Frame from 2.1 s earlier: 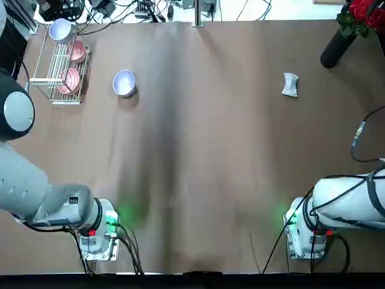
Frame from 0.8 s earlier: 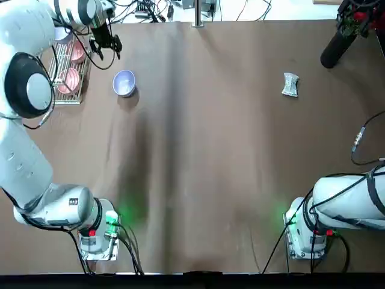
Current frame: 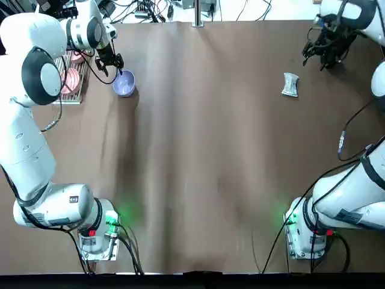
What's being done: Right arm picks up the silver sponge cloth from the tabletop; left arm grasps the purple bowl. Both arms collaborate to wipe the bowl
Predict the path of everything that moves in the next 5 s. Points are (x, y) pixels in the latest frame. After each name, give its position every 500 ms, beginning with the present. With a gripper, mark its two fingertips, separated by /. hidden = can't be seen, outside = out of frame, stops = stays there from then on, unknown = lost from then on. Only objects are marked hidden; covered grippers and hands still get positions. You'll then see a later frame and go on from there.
purple bowl: (124, 84) (124, 84) (124, 84) (125, 79) (140, 76) (164, 79) (189, 87) (201, 94) (204, 96) stops
silver sponge cloth: (291, 85) (291, 85) (291, 85) (291, 85) (291, 85) (290, 85) (285, 80) (274, 67) (260, 62) (245, 61) (226, 67)
left gripper: (108, 76)/(122, 74) (109, 80)/(121, 79) (113, 83)/(119, 82) (115, 79)/(117, 79) (130, 77)/(132, 77) (153, 80)/(155, 80) (177, 89)/(179, 89) (189, 97)/(191, 96) (192, 100)/(194, 99) stops
right gripper: (303, 66)/(321, 70) (294, 75)/(308, 80) (288, 81)/(299, 86) (286, 85)/(296, 89) (288, 86)/(294, 88) (289, 85)/(292, 87) (284, 80)/(287, 82) (273, 67)/(276, 68) (259, 61)/(262, 62) (243, 60)/(246, 62) (225, 66)/(227, 68)

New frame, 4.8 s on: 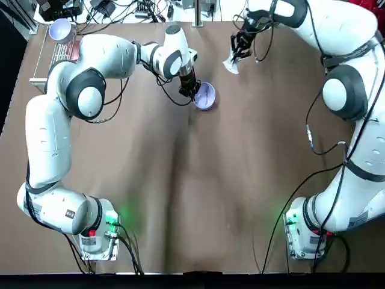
silver sponge cloth: (233, 61) (216, 75) (208, 85) (205, 93) (205, 95) (204, 96) (204, 96) (204, 96) (205, 96) (204, 96) (206, 89)
right gripper: (232, 61)/(234, 63) (215, 75)/(218, 76) (207, 84)/(210, 85) (203, 93)/(206, 94) (203, 96)/(206, 97) (203, 98)/(206, 99) (202, 98)/(205, 99) (202, 98)/(205, 99) (203, 98)/(206, 99) (202, 97)/(205, 98) (205, 90)/(208, 91)

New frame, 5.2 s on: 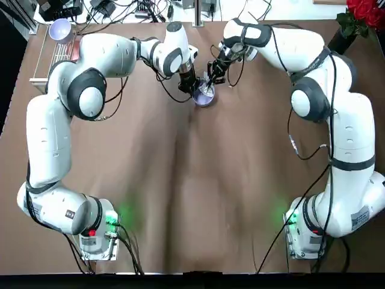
purple bowl: (203, 93) (203, 94) (195, 89) (172, 78) (135, 69) (131, 74) (127, 78) (123, 83) stops
silver sponge cloth: (207, 85) (221, 76) (256, 68) (287, 79) (295, 101) stops
left gripper: (192, 96)/(194, 96) (191, 97)/(193, 96) (183, 91)/(186, 91) (160, 79)/(162, 78) (123, 69)/(126, 68) (118, 71)/(123, 70) (113, 73)/(120, 72) (107, 73)/(117, 72) (89, 36)/(106, 36) outside outside
right gripper: (206, 85)/(209, 87) (219, 75)/(222, 76) (254, 67)/(257, 68) (285, 80)/(289, 81) (293, 101)/(299, 103) outside outside outside outside outside outside

